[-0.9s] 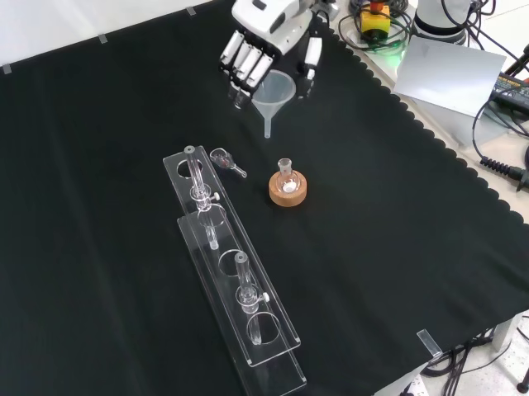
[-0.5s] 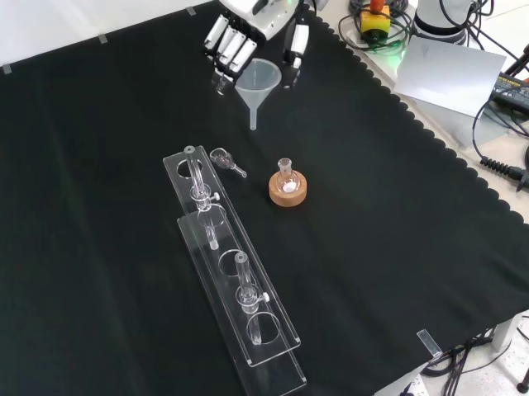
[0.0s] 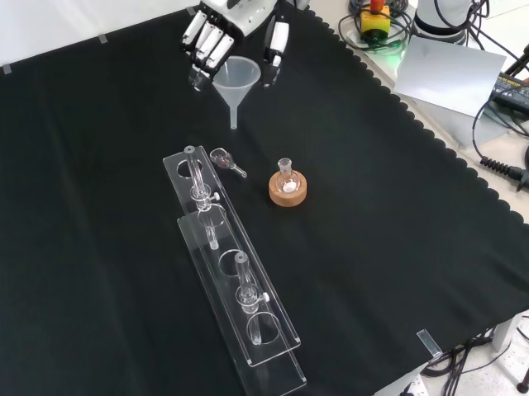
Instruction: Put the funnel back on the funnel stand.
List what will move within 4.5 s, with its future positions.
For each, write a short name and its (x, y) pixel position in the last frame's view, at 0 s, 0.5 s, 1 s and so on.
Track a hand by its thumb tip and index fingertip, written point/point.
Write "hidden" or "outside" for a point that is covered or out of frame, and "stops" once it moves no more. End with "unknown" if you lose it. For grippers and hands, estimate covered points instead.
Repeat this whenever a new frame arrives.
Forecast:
translucent plastic funnel: (236, 82) (204, 94) (192, 110) (189, 118) (187, 122) (186, 126) (185, 130) (180, 154) (185, 155) (184, 155)
white robot hand: (268, 85)/(199, 88) (238, 97)/(165, 101) (226, 112)/(153, 120) (223, 121)/(151, 131) (220, 125)/(150, 136) (218, 128)/(148, 140) (215, 131)/(147, 144) (211, 145)/(147, 159) (220, 143)/(150, 158) (219, 126)/(146, 138)

